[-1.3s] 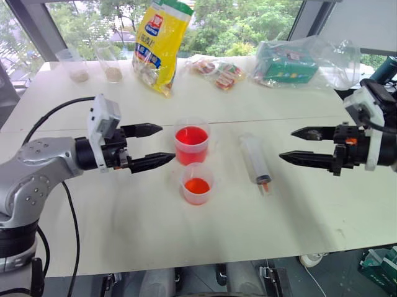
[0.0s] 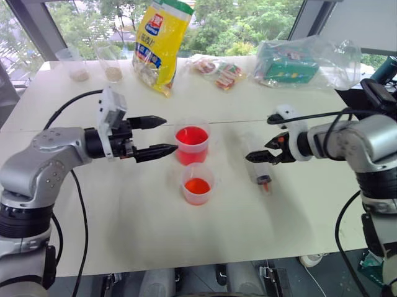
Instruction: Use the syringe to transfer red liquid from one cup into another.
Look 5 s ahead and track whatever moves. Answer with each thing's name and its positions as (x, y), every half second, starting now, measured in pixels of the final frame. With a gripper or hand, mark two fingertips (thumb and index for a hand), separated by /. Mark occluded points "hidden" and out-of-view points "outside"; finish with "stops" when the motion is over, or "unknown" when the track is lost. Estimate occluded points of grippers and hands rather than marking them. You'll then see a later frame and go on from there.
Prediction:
clear plastic syringe: (256, 161) (256, 160) (250, 125) (222, 79) (191, 97) (189, 112) (190, 115) (190, 116) (190, 113) (190, 110) (189, 108)
left gripper: (167, 121)/(178, 147) (168, 124)/(180, 149) (167, 116)/(179, 141) (165, 99)/(177, 124) (167, 89)/(180, 115) (177, 87)/(188, 112) (188, 89)/(198, 110) (194, 90)/(199, 100) (194, 85)/(197, 88) (193, 78)/(196, 82) (189, 73)/(195, 83)
right gripper: (264, 146)/(245, 158) (258, 151)/(243, 160) (248, 120)/(236, 126) (223, 74)/(208, 79) (196, 92)/(180, 98) (195, 107)/(180, 116) (195, 111)/(179, 120) (195, 111)/(179, 120) (195, 108)/(179, 117) stops

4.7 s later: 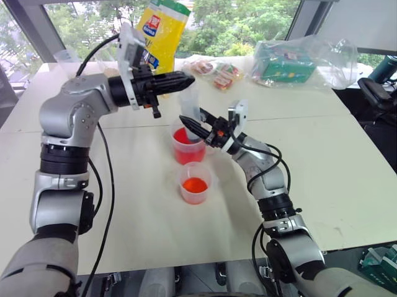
clear plastic syringe: (190, 110) (189, 108) (197, 81) (200, 103) (197, 130) (195, 138) (195, 138) (194, 138) (193, 141) (213, 141) (238, 140)
left gripper: (192, 76)/(195, 80) (187, 71)/(195, 85) (161, 78)/(175, 97) (152, 76)/(167, 97) (162, 81)/(174, 104) (182, 83)/(189, 104) (194, 93)/(197, 100) (194, 96)/(196, 100) (193, 99)/(195, 104) (185, 98)/(190, 114) (177, 103)/(185, 124)
right gripper: (195, 106)/(179, 116) (194, 106)/(177, 115) (202, 85)/(183, 95) (205, 108)/(185, 120) (202, 129)/(185, 142) (200, 136)/(184, 149) (200, 135)/(184, 149) (198, 132)/(181, 146) (197, 132)/(179, 145) (215, 132)/(200, 143) (238, 133)/(225, 140)
human hand on the left: outside outside (334, 79)/(328, 82) (334, 83)/(327, 85) (338, 90)/(332, 90) stops

